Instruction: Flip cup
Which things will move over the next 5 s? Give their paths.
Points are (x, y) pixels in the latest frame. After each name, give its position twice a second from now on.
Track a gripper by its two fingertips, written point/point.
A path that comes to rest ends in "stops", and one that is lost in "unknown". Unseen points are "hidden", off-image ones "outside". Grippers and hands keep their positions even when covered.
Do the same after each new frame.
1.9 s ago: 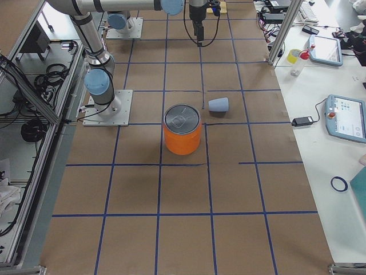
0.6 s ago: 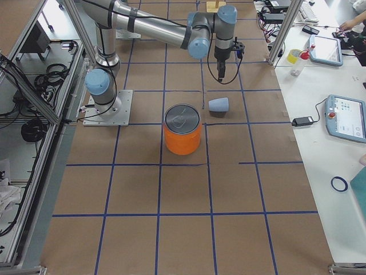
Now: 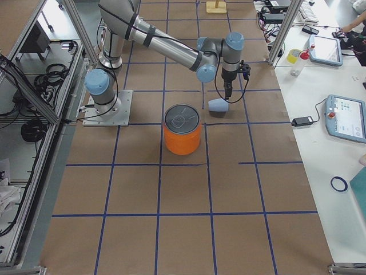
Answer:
light blue cup: (218, 105) (218, 105) (218, 105) (218, 102) (218, 96) (218, 91) (214, 69) (206, 51) stops
robot's right gripper: (226, 90)/(227, 101) (224, 96)/(225, 107) (222, 100)/(224, 111) (221, 101)/(225, 111) (221, 101)/(226, 110) (221, 86)/(226, 96) (213, 60)/(221, 67) (201, 49)/(212, 52) (197, 49)/(208, 48) stops

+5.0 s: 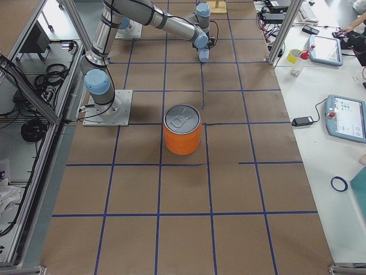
light blue cup: (204, 53) (204, 52) (204, 51) (204, 51) (204, 51) (204, 51) (204, 51) (204, 50) (211, 40) (218, 30) (224, 20)
robot's left gripper: outside outside outside (202, 9)/(206, 12) (204, 25)/(208, 26) (204, 37)/(208, 38) (203, 45)/(207, 47) (204, 49)/(207, 50) (210, 47)/(211, 47) (219, 36)/(219, 36) (224, 22)/(224, 22)
robot's right gripper: (197, 52)/(208, 51) (199, 47)/(211, 46) (203, 41)/(217, 42) (200, 28)/(214, 32) (201, 28)/(213, 34) (203, 30)/(211, 38) (208, 32)/(211, 42) (207, 33)/(210, 44) (203, 32)/(206, 43) (201, 32)/(203, 43) (200, 32)/(202, 43)

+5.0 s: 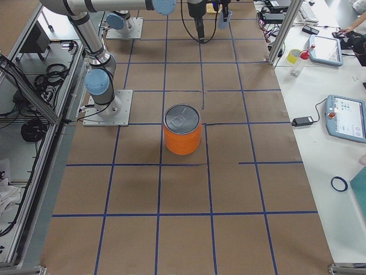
robot's left gripper: (224, 22)/(224, 23) (223, 22)/(223, 22) (221, 23)/(221, 24) (219, 17)/(220, 23) outside/(211, 7) outside outside outside outside outside outside

